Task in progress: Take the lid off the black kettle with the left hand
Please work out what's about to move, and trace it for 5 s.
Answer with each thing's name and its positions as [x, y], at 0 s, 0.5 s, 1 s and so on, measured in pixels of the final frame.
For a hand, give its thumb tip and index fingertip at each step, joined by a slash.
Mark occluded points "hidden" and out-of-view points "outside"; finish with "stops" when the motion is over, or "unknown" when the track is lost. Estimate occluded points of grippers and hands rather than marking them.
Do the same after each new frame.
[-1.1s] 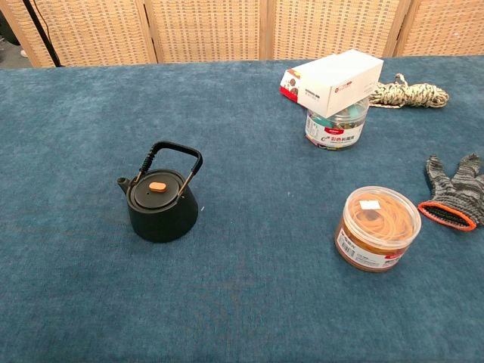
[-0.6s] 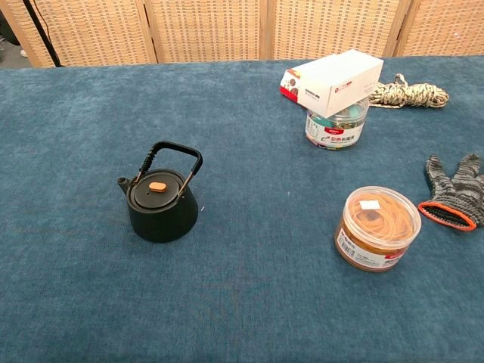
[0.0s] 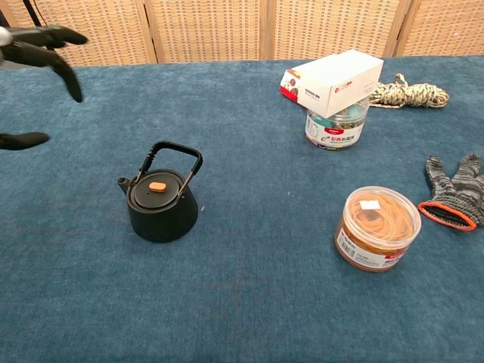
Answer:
black kettle lid with orange knob: [157, 190] [157, 190] [157, 190] [157, 190] [157, 190] [156, 190] [154, 188] [141, 168] [102, 143] [84, 162] [91, 180]
left robot hand: [48, 138]/[79, 101] [127, 166]/[147, 146] [136, 183]/[149, 169] [143, 190]/[157, 175] [151, 195]/[162, 181] [153, 195]/[163, 184] [152, 190]/[159, 179] [138, 168]/[145, 158] [98, 142]/[105, 132] [81, 162]/[87, 153] [73, 175]/[89, 125]

